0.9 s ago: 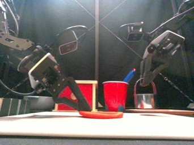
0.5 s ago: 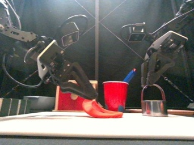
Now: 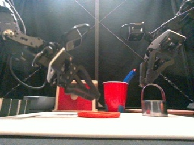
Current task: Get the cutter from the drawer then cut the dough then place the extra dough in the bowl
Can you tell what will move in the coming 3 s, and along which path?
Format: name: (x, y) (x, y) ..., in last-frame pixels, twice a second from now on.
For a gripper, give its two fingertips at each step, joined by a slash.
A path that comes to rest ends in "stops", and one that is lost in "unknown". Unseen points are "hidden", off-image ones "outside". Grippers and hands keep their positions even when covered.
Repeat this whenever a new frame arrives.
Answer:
red dough ring: (99, 114) (99, 114) (99, 114) (100, 98) (92, 54) hidden hidden
left gripper: (95, 100)/(99, 97) (96, 107)/(98, 105) (97, 112)/(99, 110) (97, 92)/(99, 89) (83, 48)/(85, 45) (62, 62)/(67, 58) (42, 76)/(48, 71)
right gripper: (146, 85)/(141, 87) (145, 86)/(140, 87) (144, 87)/(140, 89) (147, 89)/(141, 92) (146, 89)/(140, 91) (143, 88)/(138, 90) (140, 87)/(136, 89)

